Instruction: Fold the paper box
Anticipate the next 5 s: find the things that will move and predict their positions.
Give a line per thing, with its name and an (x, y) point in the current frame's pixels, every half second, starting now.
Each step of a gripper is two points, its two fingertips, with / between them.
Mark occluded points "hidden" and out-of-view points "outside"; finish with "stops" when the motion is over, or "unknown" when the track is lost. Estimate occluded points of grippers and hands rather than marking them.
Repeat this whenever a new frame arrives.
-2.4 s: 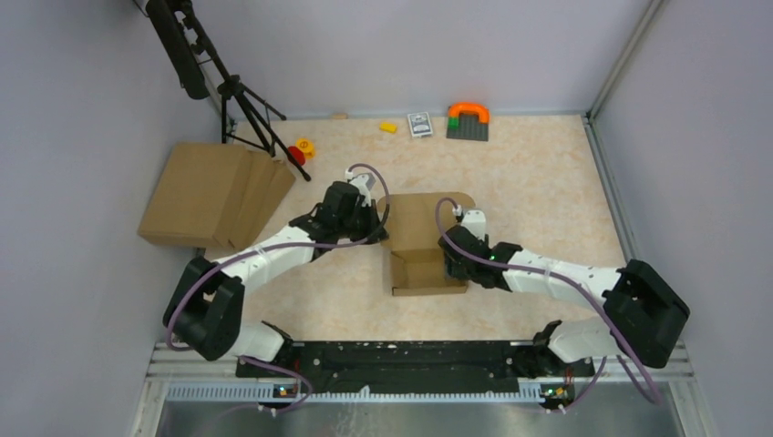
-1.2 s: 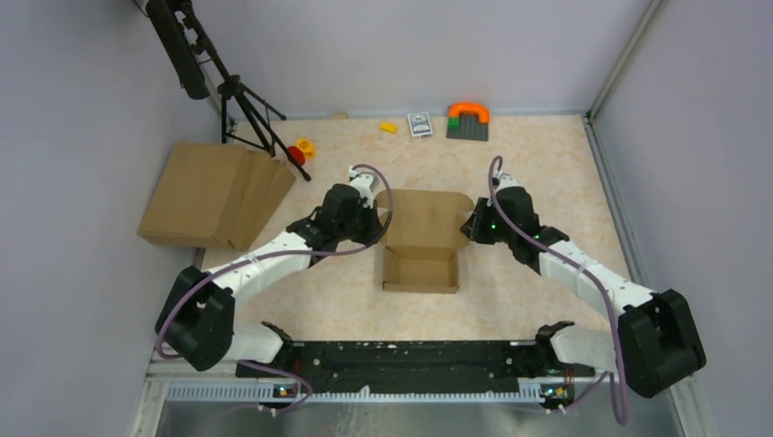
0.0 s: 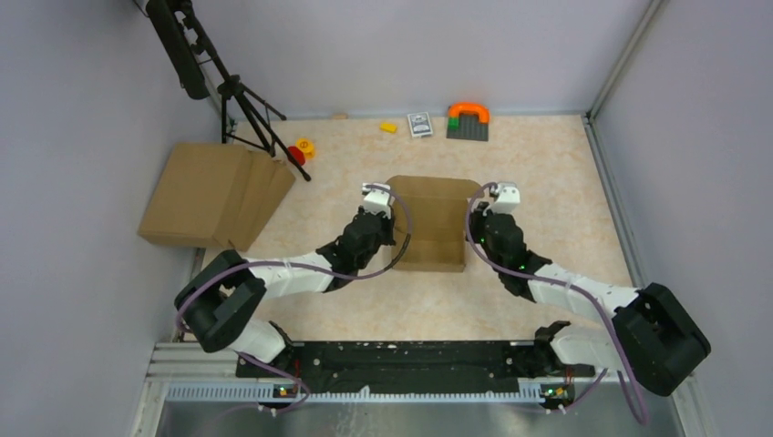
brown cardboard box: (431, 223) (433, 226) (436, 229) (436, 233) (436, 243) (436, 251) (434, 254) stops
robot's left gripper: (394, 216)/(394, 216) (395, 217)/(395, 217) (397, 218)/(397, 218) (399, 221)/(399, 221) (398, 222)/(399, 223) (390, 223)/(399, 228) (390, 225)/(399, 232) (381, 222)/(394, 230) (392, 221)/(400, 229) (392, 224)/(402, 233) (392, 216)/(404, 227)
robot's right gripper: (467, 214)/(468, 214) (457, 206)/(489, 204) (438, 182)/(466, 167) (426, 195)/(447, 175) (427, 208)/(430, 205) (426, 212)/(427, 211) (423, 217)/(424, 215) (420, 220)/(421, 219) (418, 223)/(419, 223) (422, 217)/(423, 217) (423, 217)/(423, 216)

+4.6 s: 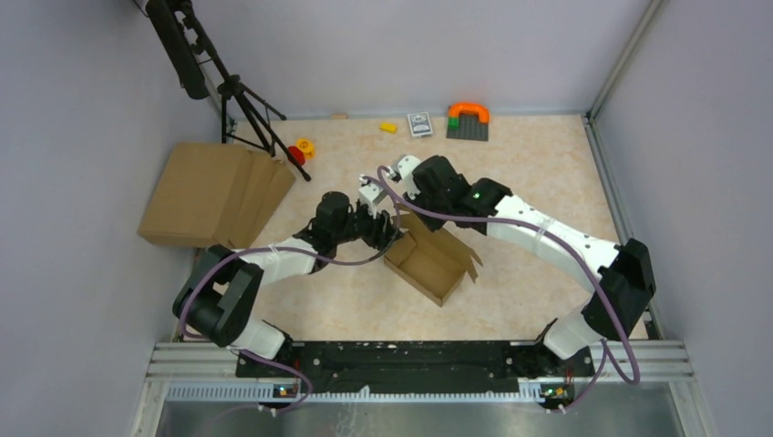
brown cardboard box: (431, 257) (431, 257) (431, 257) (435, 259) (438, 261) (440, 262) (436, 252) (444, 242) (448, 247) stops
robot's left gripper: (392, 224)/(403, 233) (394, 215)/(404, 225) (403, 223)/(404, 224) (408, 223)/(408, 223) (403, 226)/(403, 226) (404, 230)/(404, 230) (411, 216)/(411, 216) (421, 205)/(421, 205) (416, 218)/(416, 218) (412, 232)/(412, 232) (409, 231)/(411, 232)
robot's right gripper: (422, 217)/(423, 216) (423, 217)/(423, 216) (423, 216)/(423, 216) (424, 215)/(424, 215) (422, 225)/(429, 219) (427, 237)/(451, 214) (439, 229)/(440, 228) (446, 213)/(447, 213) (444, 223)/(455, 213) (449, 235)/(483, 216) (495, 235)/(528, 238)

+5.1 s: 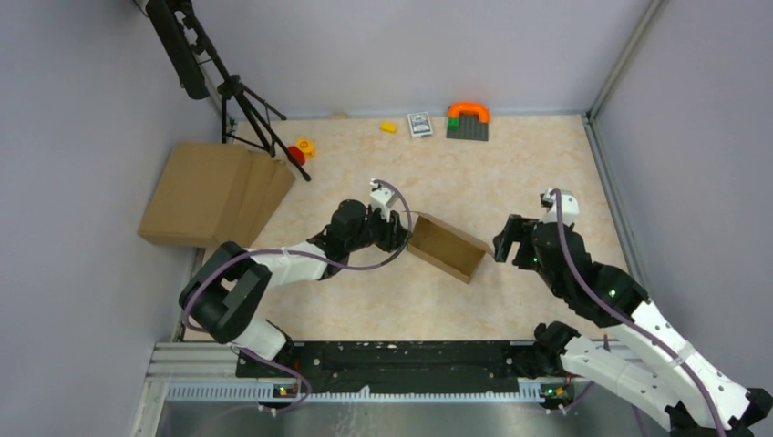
brown cardboard box: (448, 247) (448, 247) (447, 248) (436, 251) (425, 244) (413, 237) (411, 236) (411, 236) (412, 233) stops
robot's left gripper: (406, 230)/(412, 233) (409, 216)/(418, 223) (421, 216)/(422, 217) (408, 219)/(408, 219) (378, 212)/(378, 212) (374, 215)/(374, 215) (375, 216)/(375, 216) stops
robot's right gripper: (497, 237)/(529, 240) (497, 240)/(528, 245) (503, 242)/(527, 247) (473, 255)/(494, 251) (459, 261)/(477, 254) (451, 265)/(466, 256) (455, 233)/(472, 227) (450, 228)/(457, 226) (449, 221)/(452, 221) (448, 215)/(450, 215) (450, 221)/(451, 221)

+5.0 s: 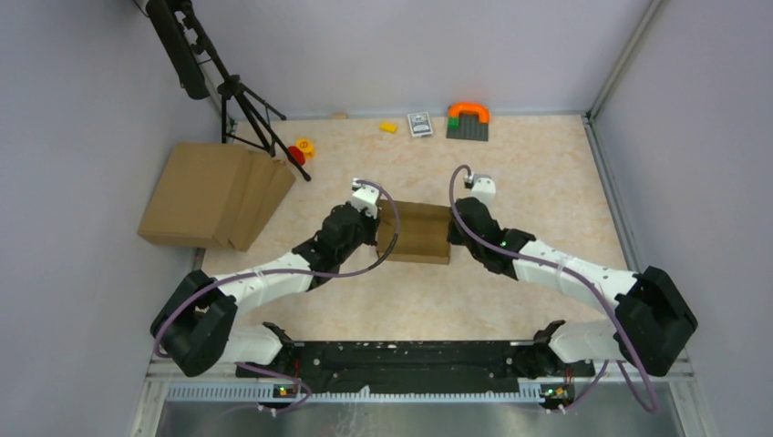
brown cardboard box: (414, 231) (422, 236) (425, 235) (432, 233) (432, 245) (429, 252) (426, 252) stops
robot's left gripper: (380, 218)/(380, 218) (387, 220)/(387, 220) (394, 216)/(394, 216) (400, 220)/(400, 220) (398, 232)/(398, 232) (397, 233)/(397, 233) (391, 239)/(394, 239) (370, 244)/(380, 247) (367, 237)/(378, 240) (390, 248)/(391, 248) (390, 253)/(391, 254)
robot's right gripper: (450, 224)/(452, 224) (453, 236)/(455, 236) (451, 235)/(454, 235) (460, 233)/(463, 233) (458, 246)/(475, 246) (453, 264)/(475, 261) (444, 244)/(467, 240) (434, 246)/(446, 243) (438, 266)/(450, 263) (440, 266)/(449, 264) (446, 263)/(454, 262)

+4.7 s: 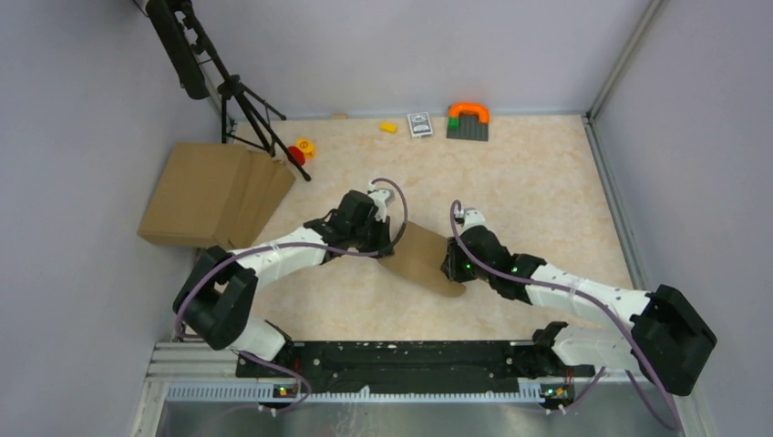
robot's left gripper: (393, 252)/(393, 252) (388, 235)/(394, 237) (398, 231)/(403, 233) (402, 227)/(402, 227) (394, 223)/(402, 226) (377, 257)/(387, 260) (391, 273)/(399, 273) (394, 273)/(400, 273) (396, 278)/(400, 278) (400, 280)/(403, 280) (418, 268)/(420, 269)
robot's right gripper: (442, 267)/(448, 266) (449, 251)/(471, 250) (457, 262)/(470, 267) (453, 260)/(458, 262) (454, 256)/(474, 258) (443, 232)/(473, 225) (425, 243)/(450, 236) (433, 243)/(443, 242) (434, 238)/(438, 240) (437, 233)/(439, 236) (436, 230)/(439, 233)

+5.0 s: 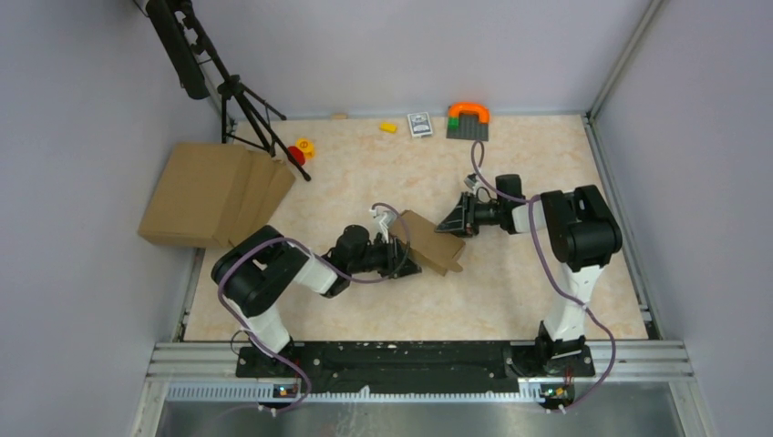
brown cardboard box: (428, 243) (435, 231) (434, 230) (422, 243) (422, 245) (424, 244) (418, 249) (410, 253) stops
robot's left gripper: (419, 267)/(421, 268) (435, 236)/(437, 237) (431, 241)/(433, 242) (413, 261)/(416, 263) (409, 263)/(413, 265) (416, 249)/(423, 251) (408, 254)/(417, 258) (394, 261)/(407, 265) stops
robot's right gripper: (436, 230)/(439, 233) (437, 228)/(442, 232) (436, 231)/(442, 234) (429, 246)/(438, 246) (434, 249)/(443, 249) (431, 250)/(442, 250) (426, 252)/(437, 250) (421, 252)/(433, 249) (431, 240)/(443, 238) (425, 233)/(439, 230) (420, 251)/(440, 240)

